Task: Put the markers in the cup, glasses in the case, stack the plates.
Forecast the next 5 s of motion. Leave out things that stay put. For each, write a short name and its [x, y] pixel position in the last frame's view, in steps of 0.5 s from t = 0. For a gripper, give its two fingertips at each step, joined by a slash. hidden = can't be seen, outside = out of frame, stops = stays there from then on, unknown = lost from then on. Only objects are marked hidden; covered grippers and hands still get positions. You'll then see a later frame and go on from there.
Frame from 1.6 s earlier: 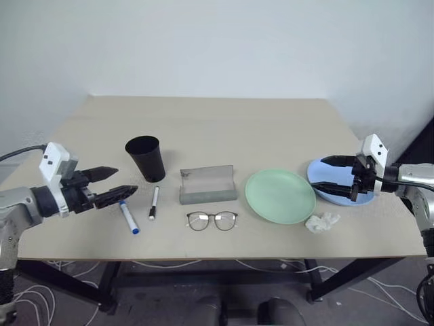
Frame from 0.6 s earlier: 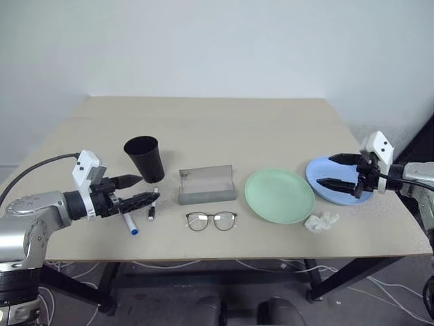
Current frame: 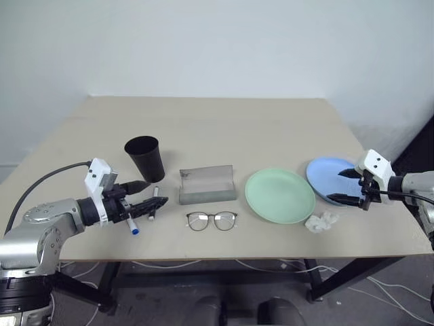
blue plate: [340, 181] [340, 181] [340, 181] [340, 179] [332, 174] [309, 169] [296, 179] [289, 182] [285, 189] [284, 196] [285, 195]
right gripper: [338, 174]/[326, 196] [335, 183]/[326, 200] [333, 191]/[325, 203] [331, 193]/[327, 198] [324, 185]/[319, 190] [307, 180]/[302, 185] [295, 200]/[294, 204] [289, 203]/[289, 208] [286, 209]/[286, 215] [287, 215]/[287, 224] [288, 205]/[291, 225]

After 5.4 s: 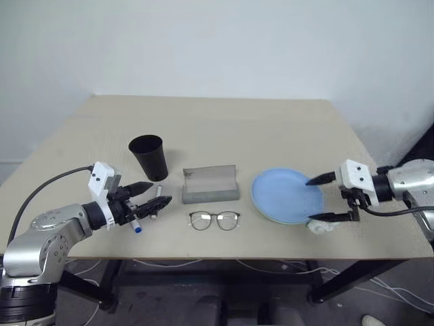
crumpled white tissue: [322, 223] [322, 223] [322, 223] [323, 224] [330, 216] [329, 198] [294, 185] [296, 193] stops
left gripper: [154, 184]/[172, 198] [152, 185]/[171, 198] [153, 185]/[170, 200] [156, 186]/[170, 205] [157, 186]/[170, 207] [155, 186]/[169, 206] [151, 185]/[166, 204] [151, 179]/[167, 197] [178, 183]/[186, 206] [200, 191]/[202, 218] [215, 200]/[213, 227]
right gripper: [305, 184]/[308, 217] [318, 198]/[318, 228] [325, 209]/[323, 236] [324, 215]/[322, 233] [334, 211]/[333, 221] [334, 194]/[333, 202] [299, 181]/[298, 189] [302, 171]/[297, 197] [302, 162]/[297, 190] [300, 170]/[294, 198] [300, 173]/[293, 200]

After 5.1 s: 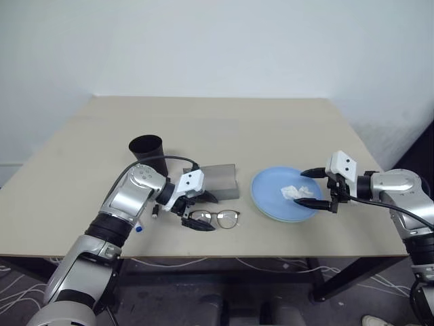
dark-framed glasses: [214, 219] [217, 219] [217, 219] [217, 219] [217, 220] [218, 207] [217, 181] [208, 177] [213, 182] [216, 187] [215, 189]
left gripper: [218, 202]/[216, 229] [220, 206]/[216, 232] [223, 208]/[218, 231] [223, 213]/[221, 225] [222, 214]/[221, 223] [221, 204]/[221, 209] [219, 179]/[218, 183] [209, 176]/[208, 180] [216, 181]/[215, 185] [220, 189]/[219, 193] [216, 185]/[216, 202]

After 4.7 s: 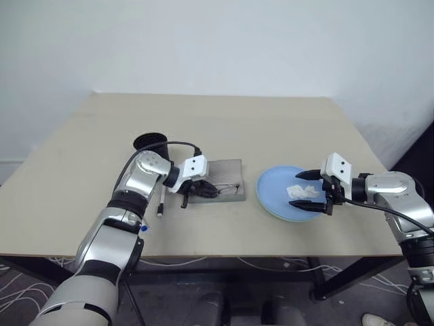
grey glasses case: [216, 181] [216, 184] [216, 184] [216, 184] [217, 185] [218, 188] [218, 192] stops
left gripper: [220, 192]/[218, 196] [214, 180]/[214, 205] [210, 161]/[212, 174] [207, 154]/[209, 158] [208, 159]/[210, 162] [213, 167]/[214, 170] [217, 176]/[218, 178] [219, 176]/[219, 179] [214, 165]/[214, 168] [186, 157]/[199, 170] [152, 170]/[177, 182]

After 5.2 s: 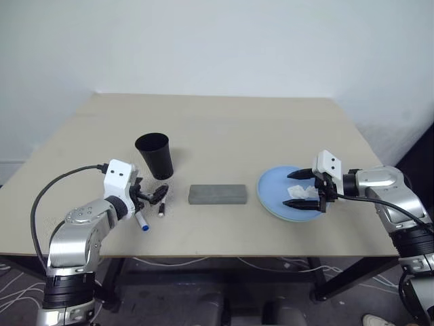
left gripper: [141, 179]/[168, 186] [139, 188]/[170, 192] [151, 195]/[184, 198] [148, 197]/[180, 198] [149, 196]/[176, 198] [155, 196]/[172, 197] [161, 196]/[166, 196] [160, 192]/[168, 192] [153, 190]/[177, 191] [156, 196]/[174, 197] [161, 198]/[165, 198]
right gripper: [287, 177]/[282, 203] [288, 177]/[283, 203] [287, 179]/[283, 204] [285, 178]/[281, 204] [282, 179]/[278, 204] [281, 179]/[277, 204] [279, 179]/[275, 204] stops

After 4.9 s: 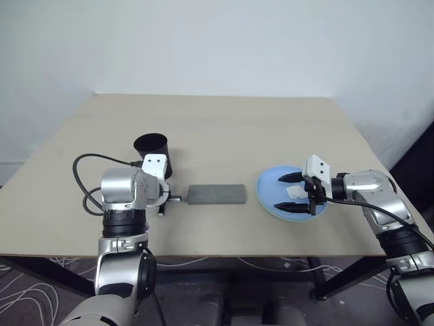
white marker with black cap: [163, 200] [162, 200] [183, 177] [169, 106] [147, 93] [145, 110] [149, 127] [148, 130] hidden [160, 157] [159, 157]
left gripper: [161, 198]/[165, 198] [160, 199]/[165, 199] [182, 174]/[187, 175] [167, 104]/[172, 105] [145, 92]/[150, 91] [143, 108]/[149, 108] [146, 125]/[153, 124] [144, 128]/[151, 127] [130, 122]/[157, 120] [106, 145]/[137, 143] [119, 182]/[149, 179]

